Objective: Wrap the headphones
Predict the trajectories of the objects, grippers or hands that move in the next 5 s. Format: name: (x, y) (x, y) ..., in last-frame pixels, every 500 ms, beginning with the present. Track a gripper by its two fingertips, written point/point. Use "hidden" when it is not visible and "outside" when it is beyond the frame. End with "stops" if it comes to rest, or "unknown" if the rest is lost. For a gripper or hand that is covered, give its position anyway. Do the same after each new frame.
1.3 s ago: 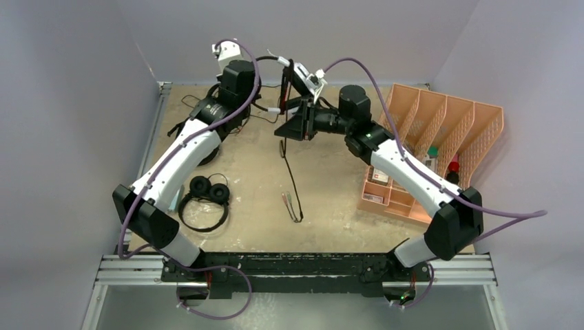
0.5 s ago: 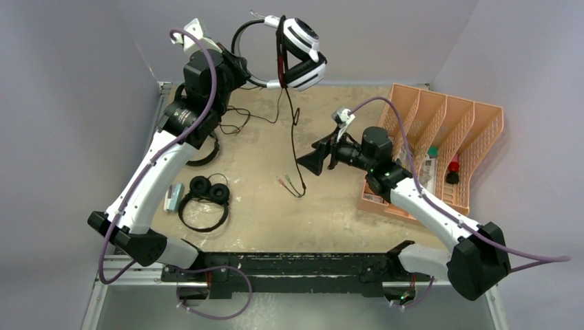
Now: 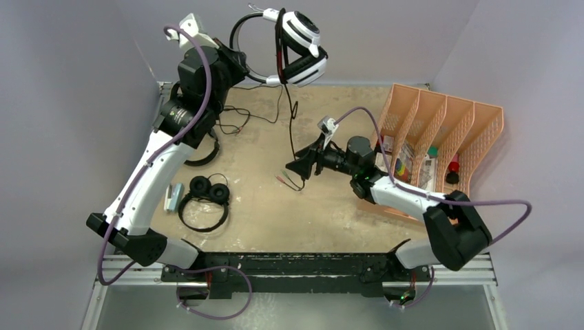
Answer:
white and black headphones: (287, 48) (287, 85) (287, 121) (284, 152) (272, 158) (277, 148) (285, 120) (285, 101) (284, 85) (284, 83) (287, 81)
robot's left gripper: (241, 54)/(242, 53) (251, 49)/(252, 48) (262, 63)/(263, 63) (247, 127)/(249, 127) (234, 138)/(235, 138) (239, 135)/(241, 136) (245, 110)/(247, 109) (253, 100)/(255, 99) (243, 89)/(245, 89) (243, 87)/(245, 87) (249, 87)/(250, 87)
robot's right gripper: (286, 165)/(294, 154) (292, 158)/(292, 158) (325, 132)/(325, 132) (338, 115)/(338, 115) (338, 94)/(338, 94) (302, 103)/(302, 103) (278, 127)/(278, 127) (272, 146)/(278, 142) (306, 149)/(324, 138) (297, 150)/(310, 141) (281, 159)/(287, 145)

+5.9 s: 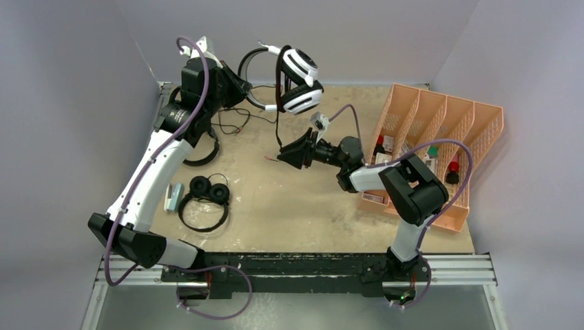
white and black headphones: (287, 79) (291, 83) (291, 111) (285, 168) (280, 175) (281, 163) (284, 154) (285, 147) (292, 144) (300, 144) (305, 147)
robot's left gripper: (249, 85)/(250, 84) (250, 85)/(252, 84) (261, 93)/(262, 93) (260, 139)/(262, 141) (253, 139)/(254, 140) (248, 129)/(250, 130) (245, 125)/(247, 126) (244, 129)/(246, 129) (251, 128)/(252, 128) (261, 135)/(263, 135) (269, 143)/(271, 142)
robot's right gripper: (277, 156)/(279, 150) (276, 155)/(276, 154) (301, 140)/(301, 140) (316, 148)/(316, 148) (314, 165)/(314, 165) (306, 151)/(306, 151) (299, 138)/(299, 138) (298, 131)/(298, 131) (293, 130)/(293, 131) (295, 136)/(296, 137) (298, 139)/(302, 140)

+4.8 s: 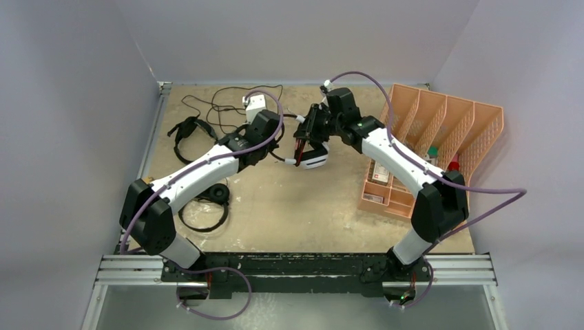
white and black headphones: (304, 144) (307, 147) (308, 140) (307, 136) (303, 132) (294, 111) (294, 109) (294, 105) (292, 101) (293, 97) (293, 94)
robot's left gripper: (266, 139)/(268, 139) (270, 143)/(272, 143) (270, 140)/(272, 139) (269, 137)/(270, 137) (266, 133)/(268, 133) (262, 116)/(263, 115) (259, 106)/(261, 105) (257, 116)/(258, 115) (253, 123)/(254, 122) (257, 108)/(259, 107) (256, 106)/(257, 105)
robot's right gripper: (296, 135)/(299, 136) (299, 141)/(305, 142) (304, 145)/(312, 146) (304, 141)/(316, 142) (303, 140)/(315, 139) (296, 138)/(312, 135) (311, 103)/(334, 93) (335, 106)/(357, 102) (320, 144)/(334, 139) (307, 141)/(318, 146) (298, 151)/(307, 147)

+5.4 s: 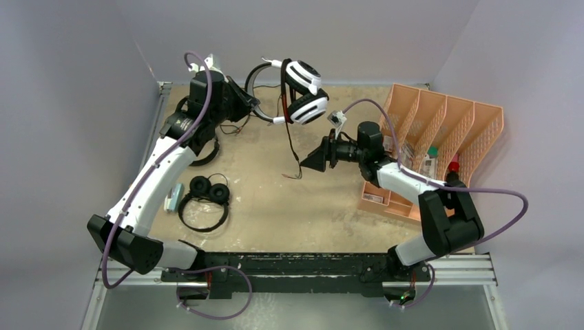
white and black headphones: (294, 92) (294, 91) (294, 90) (294, 89) (294, 88) (292, 103) (290, 122) (286, 140) (281, 159) (284, 157) (288, 155)
robot's left gripper: (257, 101)/(258, 101) (256, 99)/(257, 98) (257, 99)/(259, 98) (257, 98)/(259, 97) (257, 98)/(259, 97) (257, 97)/(259, 96) (258, 103)/(259, 103) (247, 140)/(248, 141) (247, 136)/(248, 137) (247, 134)/(249, 134) (251, 140)/(253, 140)
robot's right gripper: (301, 162)/(307, 156) (296, 161)/(301, 153) (296, 164)/(300, 159) (295, 161)/(298, 157) (292, 161)/(295, 158) (290, 159)/(291, 158) (308, 148)/(308, 148) (317, 159)/(317, 159) (311, 153)/(311, 153) (294, 138)/(294, 138) (297, 133)/(298, 134)

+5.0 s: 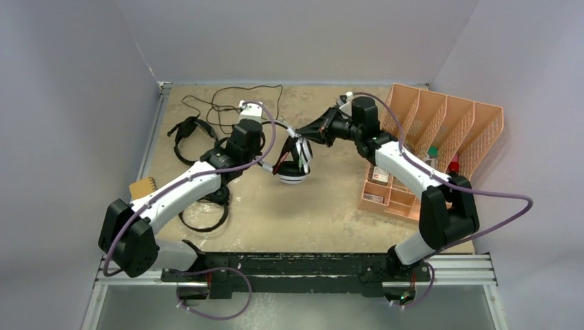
white and black headphones: (287, 154) (293, 157) (296, 157) (300, 160) (299, 144) (299, 124) (300, 110) (298, 100) stops
robot's left gripper: (251, 139)/(252, 139) (256, 147)/(258, 147) (260, 150)/(261, 150) (264, 151)/(265, 151) (263, 143)/(265, 143) (266, 134)/(268, 133) (264, 126)/(265, 125) (266, 119)/(267, 118) stops
robot's right gripper: (297, 132)/(297, 133) (296, 141)/(297, 142) (292, 144)/(293, 144) (289, 151)/(290, 151) (332, 117)/(333, 117) (317, 149)/(319, 150) (305, 161)/(313, 157) (303, 166)/(311, 155) (296, 164)/(303, 156) (298, 165)/(305, 158) (303, 167)/(308, 162)

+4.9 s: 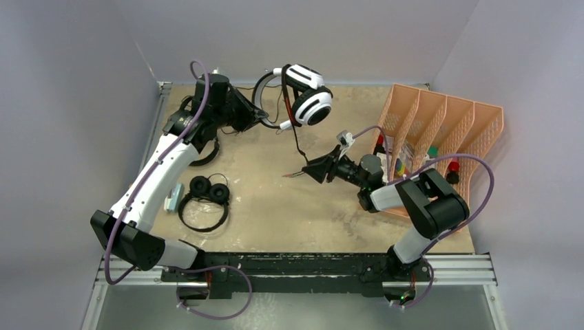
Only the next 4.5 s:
white and black headphones: (298, 97) (298, 97) (298, 96) (298, 101) (295, 128) (292, 152) (296, 167) (307, 166) (318, 170) (320, 173)
robot's left gripper: (266, 115)/(267, 114) (267, 115)/(268, 114) (268, 115)/(269, 114) (268, 115)/(269, 114) (252, 136)/(254, 137) (250, 142)/(252, 143) (262, 147)/(264, 147) (276, 156)/(277, 156) (285, 166)/(289, 165) (280, 154)/(297, 154)
robot's right gripper: (302, 167)/(307, 162) (303, 166)/(307, 162) (301, 164)/(304, 160) (301, 161)/(301, 161) (325, 146)/(325, 146) (321, 161)/(321, 161) (314, 145)/(314, 145) (316, 144)/(316, 144) (323, 148)/(323, 148) (326, 149)/(326, 149)

